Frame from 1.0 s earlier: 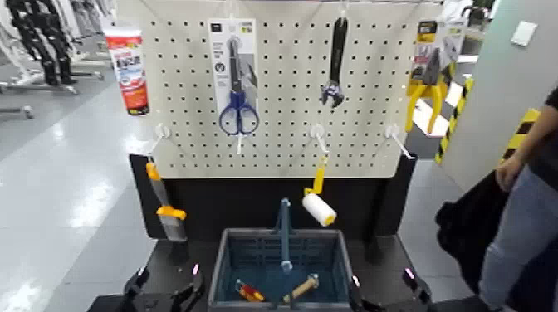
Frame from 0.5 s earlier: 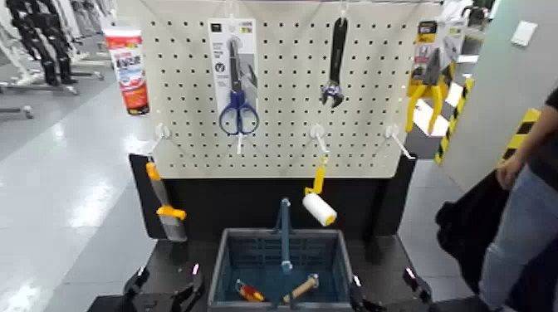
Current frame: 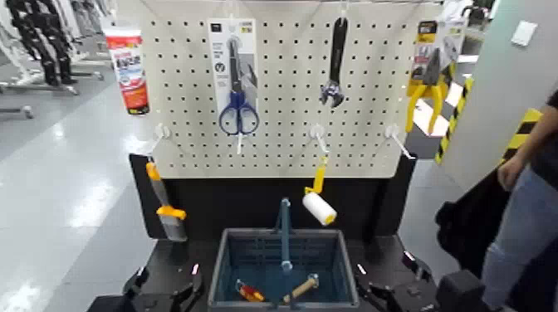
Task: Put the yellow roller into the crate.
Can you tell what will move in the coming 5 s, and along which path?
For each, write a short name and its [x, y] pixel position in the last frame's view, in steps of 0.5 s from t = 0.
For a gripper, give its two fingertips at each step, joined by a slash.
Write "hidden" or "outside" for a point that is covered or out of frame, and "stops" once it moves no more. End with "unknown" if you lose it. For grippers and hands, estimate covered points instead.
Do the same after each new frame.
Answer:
robot's right gripper: [358, 273]/[405, 258] [347, 251]/[386, 230] [341, 233]/[373, 211] [332, 217]/[361, 194] [320, 204]/[347, 179] [310, 196]/[333, 174] [311, 182]/[320, 173] [312, 179]/[313, 179] stops

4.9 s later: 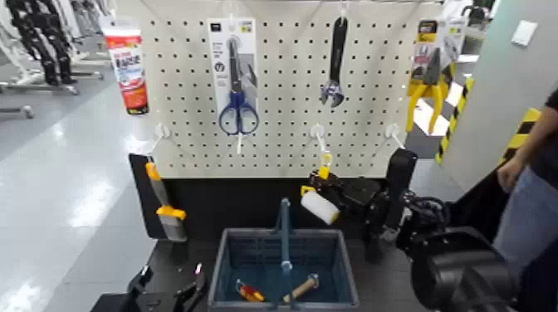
yellow paint roller: [320, 194] [326, 195] [335, 209] [332, 232] [322, 249] [311, 258] [304, 267] [303, 278] [303, 288] stops
robot's right gripper: [313, 178]/[314, 178] [320, 178]/[320, 178] [329, 188]/[330, 187] [327, 215]/[328, 215] [316, 231]/[317, 230] [303, 236]/[304, 236] [298, 241]/[307, 235] [302, 242]/[325, 226] [317, 244]/[345, 224] [338, 251]/[377, 233] [353, 265]/[401, 252]

